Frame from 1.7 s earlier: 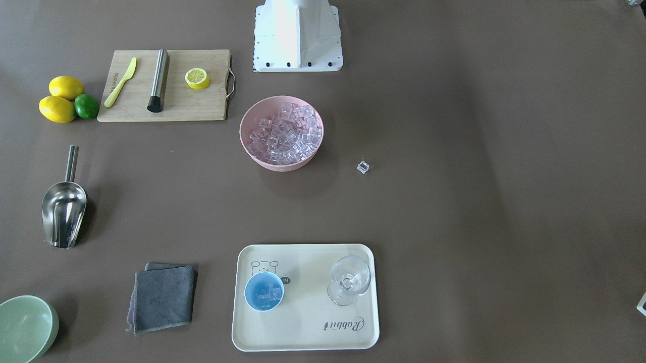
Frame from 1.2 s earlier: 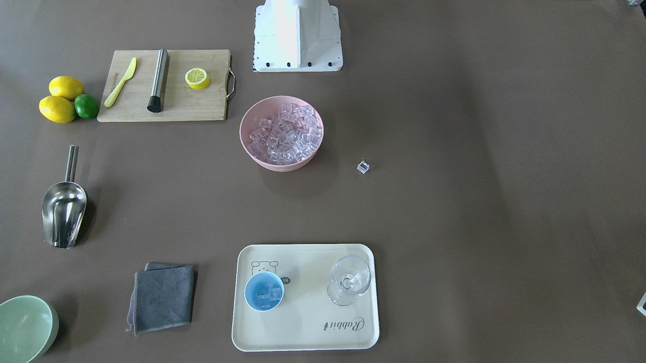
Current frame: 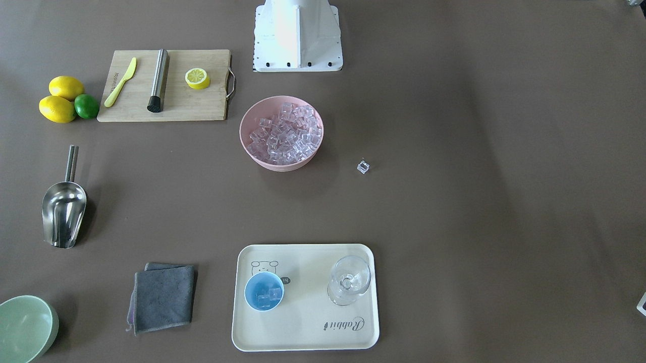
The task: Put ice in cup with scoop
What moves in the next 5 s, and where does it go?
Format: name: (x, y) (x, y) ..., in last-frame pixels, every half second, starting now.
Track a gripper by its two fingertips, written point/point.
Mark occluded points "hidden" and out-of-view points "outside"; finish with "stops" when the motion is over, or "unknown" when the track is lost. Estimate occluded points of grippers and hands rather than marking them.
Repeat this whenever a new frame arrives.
robot's left gripper: outside outside outside/(640, 126) (635, 147)/(599, 129) (590, 153)/(558, 129) (547, 158)/(519, 131) (505, 158)/(480, 130) (464, 156)/(446, 128) (430, 161)/(418, 134) (407, 163)/(398, 137) (377, 153)/(371, 127)
robot's right gripper: outside outside outside outside (48, 152)/(5, 155) (67, 160)/(26, 163) (80, 160)/(42, 162) (88, 157)/(54, 159) (91, 163)/(62, 164) (92, 162)/(69, 163) (89, 160)/(73, 161)

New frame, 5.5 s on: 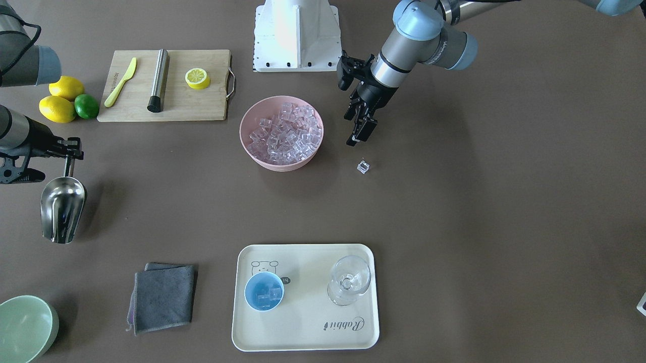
metal ice scoop: (63, 201) (51, 195) (44, 177) (39, 154) (52, 132) (81, 110) (110, 91) (141, 92) (173, 94) (203, 82) (230, 73)
robot's left gripper: (351, 146)/(348, 121) (350, 149)/(347, 125) (345, 157)/(341, 132) (339, 160)/(336, 135) (342, 160)/(339, 136) (346, 165)/(342, 141) (343, 161)/(341, 136) (337, 164)/(335, 139) (333, 165)/(332, 139) (338, 169)/(336, 143) (339, 168)/(337, 142)
robot's right gripper: (84, 158)/(76, 159) (79, 149)/(71, 150) (34, 146)/(23, 150) outside outside (38, 64)/(30, 71) (50, 52)/(42, 60) (76, 52)/(68, 59) (144, 44)/(137, 51) (173, 25)/(167, 33) (185, 29)/(179, 36)

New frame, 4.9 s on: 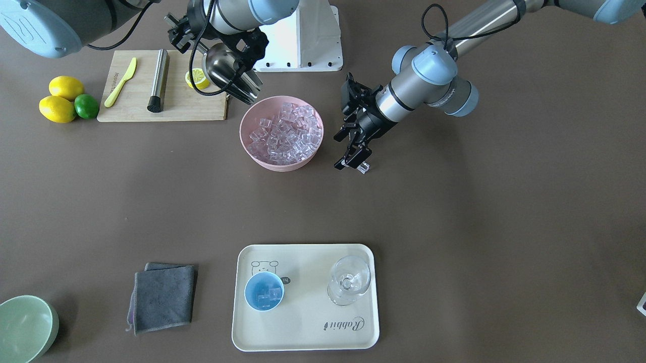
metal ice scoop: (229, 72) (236, 85) (242, 97) (249, 106) (254, 113) (258, 116) (262, 119) (264, 121) (265, 123) (267, 125) (268, 127)
robot's right gripper: (183, 28)/(177, 35) (190, 35)/(184, 42) (197, 52)/(192, 59) (204, 65)/(199, 72) (211, 72)/(206, 79) (216, 77)/(212, 84) (222, 86)/(217, 93) (226, 94)/(222, 101) (221, 98)/(218, 106) (221, 104)/(218, 111) (224, 112)/(222, 119)

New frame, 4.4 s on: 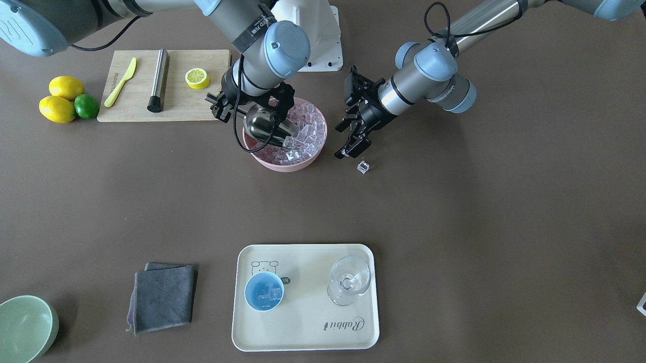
metal ice scoop: (266, 124) (268, 127) (269, 130) (271, 129) (272, 128) (273, 126) (275, 124) (275, 116) (275, 107) (269, 105) (244, 133)
robot's right gripper: (220, 103)/(217, 110) (224, 110)/(221, 117) (223, 116)/(221, 123) (220, 118)/(218, 125) (223, 121)/(221, 128) (226, 124)/(225, 132) (228, 120)/(227, 127) (230, 112)/(229, 120) (227, 104)/(226, 111) (218, 105)/(217, 113) (200, 114)/(196, 122)

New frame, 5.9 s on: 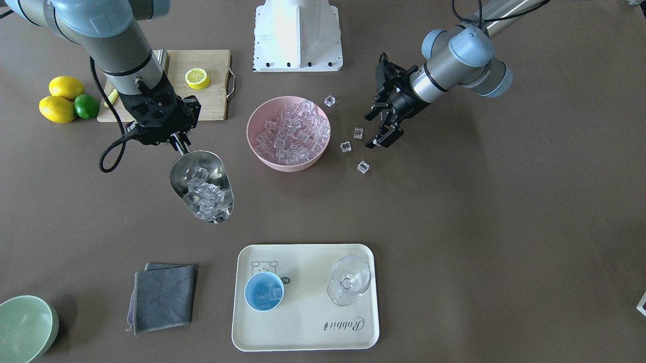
metal ice scoop: (200, 181) (218, 198) (235, 214) (247, 227) (248, 232) (248, 237) (251, 234) (255, 228) (258, 221) (259, 216) (258, 212)
robot's left gripper: (367, 147)/(365, 121) (418, 137)/(410, 111) (492, 144)/(474, 119) (582, 145)/(552, 121) outside/(622, 114) outside/(641, 105) outside/(634, 112) stops
robot's right gripper: (192, 141)/(183, 146) (196, 154)/(187, 158) (227, 167)/(217, 170) (250, 158)/(241, 160) (258, 158)/(248, 159) (255, 173)/(245, 174) (260, 162)/(250, 163) (261, 158)/(251, 159) (278, 148)/(268, 149) (276, 146)/(267, 147) (267, 144)/(259, 145)

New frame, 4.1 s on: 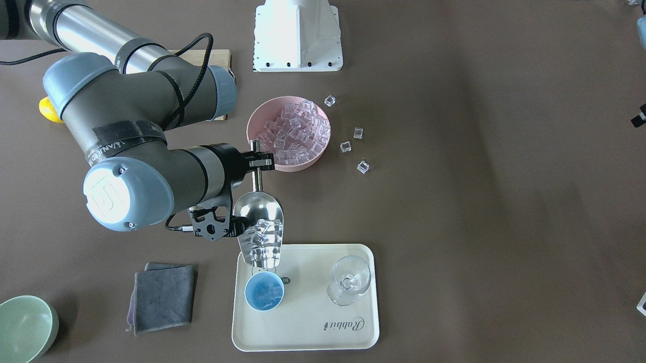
metal ice scoop: (259, 219) (259, 215) (258, 210) (230, 202) (184, 191) (138, 179) (138, 178) (141, 177) (143, 178) stops
robot's left gripper: outside/(633, 117) outside/(633, 117) outside/(633, 117) outside/(633, 117) outside/(633, 117) outside/(632, 117) outside/(633, 119) outside/(635, 122) outside/(634, 122) outside/(634, 123) (645, 124)/(617, 130)
robot's right gripper: (279, 147)/(270, 148) (273, 145)/(264, 146) (266, 143)/(258, 144) (242, 134)/(234, 136) (180, 135)/(170, 138) (148, 125)/(139, 126) (151, 126)/(143, 127) (158, 130)/(150, 130) (160, 134)/(152, 134) (165, 135)/(150, 136) (167, 137)/(132, 139)

